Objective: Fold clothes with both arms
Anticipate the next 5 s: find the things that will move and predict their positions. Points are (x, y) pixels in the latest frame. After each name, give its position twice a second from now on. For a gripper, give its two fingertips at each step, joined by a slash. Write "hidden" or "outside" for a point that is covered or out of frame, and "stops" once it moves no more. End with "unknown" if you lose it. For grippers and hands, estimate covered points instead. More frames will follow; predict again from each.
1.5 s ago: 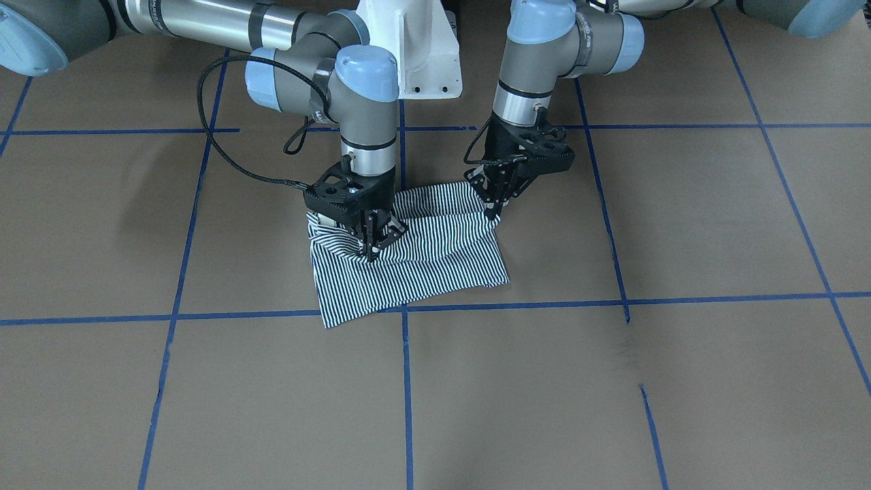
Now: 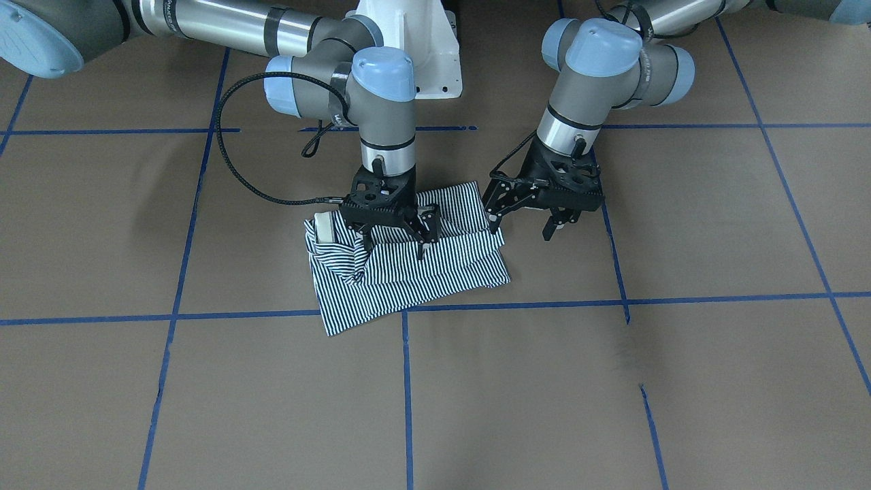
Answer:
robot's right gripper: (418, 259)/(372, 251) (425, 232)/(378, 233) (419, 237)/(372, 239) (415, 275)/(367, 275) (401, 338)/(348, 337) (417, 319)/(361, 320) (398, 272)/(346, 273) (386, 267)/(351, 268) (364, 272)/(355, 273) (353, 279)/(351, 279) (325, 317)/(324, 317)

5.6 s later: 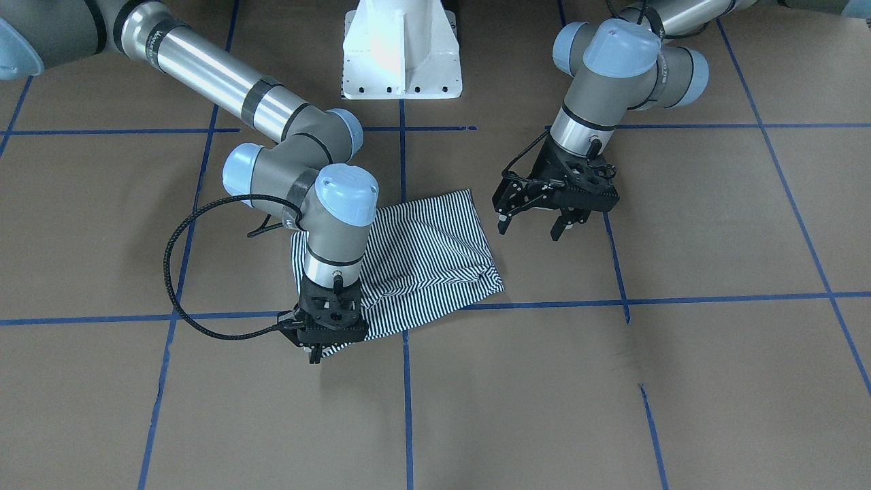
robot's left gripper: (551, 239)/(502, 232) (551, 239)/(503, 232) (551, 239)/(503, 233) (551, 240)/(503, 233) (551, 240)/(503, 233) (550, 239)/(502, 232) (550, 238)/(502, 232) (546, 247)/(498, 243) (523, 284)/(489, 287) (504, 300)/(491, 302) (501, 300)/(488, 303)
robot's right gripper: (316, 360)/(313, 360) (359, 346)/(322, 349) (395, 314)/(343, 315) (378, 310)/(358, 309) (364, 312)/(364, 312) (349, 328)/(349, 328) (345, 338)/(339, 337) (370, 329)/(328, 328) (358, 315)/(298, 318) (348, 315)/(290, 317) (344, 316)/(286, 318)

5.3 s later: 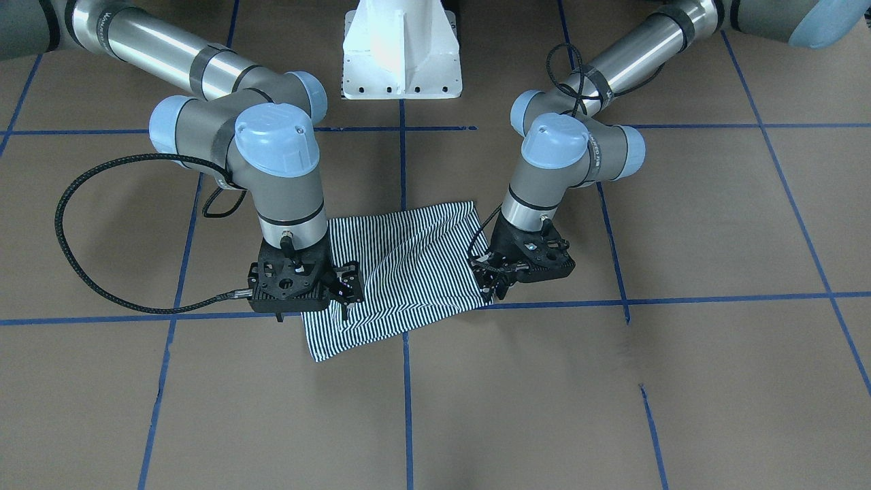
black-and-white striped garment: (395, 278) (397, 277) (399, 275) (407, 277) (418, 280) (426, 282) stops
robot's left gripper: (498, 298)/(485, 300) (495, 295)/(483, 297) (495, 294)/(494, 294) (525, 301)/(525, 301) (536, 309)/(536, 309) (567, 303)/(532, 300) (668, 256)/(611, 245) (845, 215)/(778, 197) outside/(852, 189) outside outside
robot's right gripper: (344, 316)/(285, 318) (343, 317)/(284, 319) (342, 317)/(284, 319) (340, 318)/(282, 320) (339, 319)/(280, 320) (327, 322)/(267, 324) (187, 313)/(120, 326) (3, 278)/outside outside outside outside

